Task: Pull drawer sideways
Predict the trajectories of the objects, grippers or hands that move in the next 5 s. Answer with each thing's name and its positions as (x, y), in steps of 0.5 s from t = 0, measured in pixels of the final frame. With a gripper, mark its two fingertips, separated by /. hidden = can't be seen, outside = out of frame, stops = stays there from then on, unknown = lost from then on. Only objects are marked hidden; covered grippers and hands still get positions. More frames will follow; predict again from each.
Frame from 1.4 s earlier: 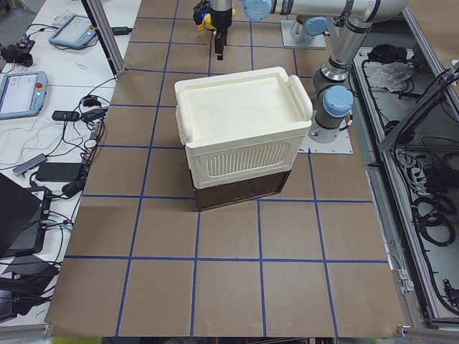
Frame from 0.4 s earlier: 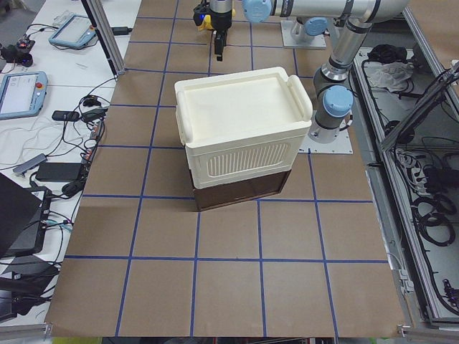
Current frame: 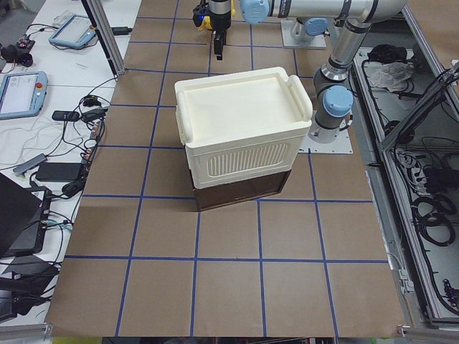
black robot gripper: (219, 60)/(219, 55) (218, 67)/(218, 62) (217, 74)/(217, 69) (216, 87)/(216, 82) (214, 101)/(214, 96) (214, 107)/(214, 102) (213, 113)/(213, 108) (213, 117)/(213, 112) stops

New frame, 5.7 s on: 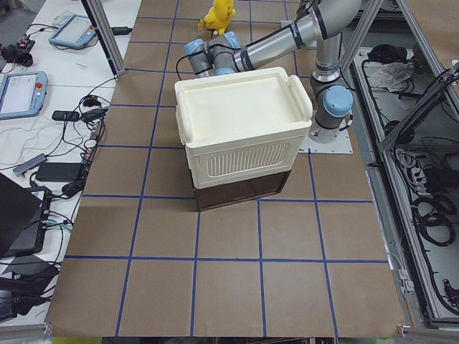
black robot gripper: (214, 121)/(214, 116) (214, 121)/(214, 116) (214, 121)/(214, 116) (214, 121)/(214, 116) (214, 121)/(214, 116) (214, 120)/(214, 115) (215, 119)/(215, 114) (215, 118)/(215, 113) (215, 116)/(215, 111) (215, 113)/(215, 108) (214, 110)/(214, 105)

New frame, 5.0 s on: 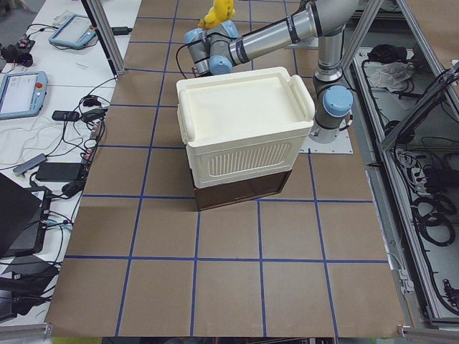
black robot gripper: (214, 110)/(214, 105) (214, 108)/(214, 103) (214, 106)/(214, 101) (213, 104)/(213, 99) (213, 102)/(213, 97) (213, 100)/(213, 95) (213, 98)/(213, 93) (212, 97)/(212, 92) (212, 95)/(212, 90) (213, 86)/(213, 81) (212, 73)/(212, 67)

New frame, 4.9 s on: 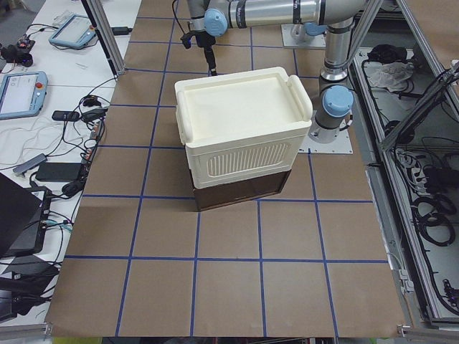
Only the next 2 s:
black robot gripper: (214, 76)/(213, 71) (207, 61)/(207, 56) (209, 61)/(210, 56) (212, 62)/(213, 57) (214, 63)/(215, 58)

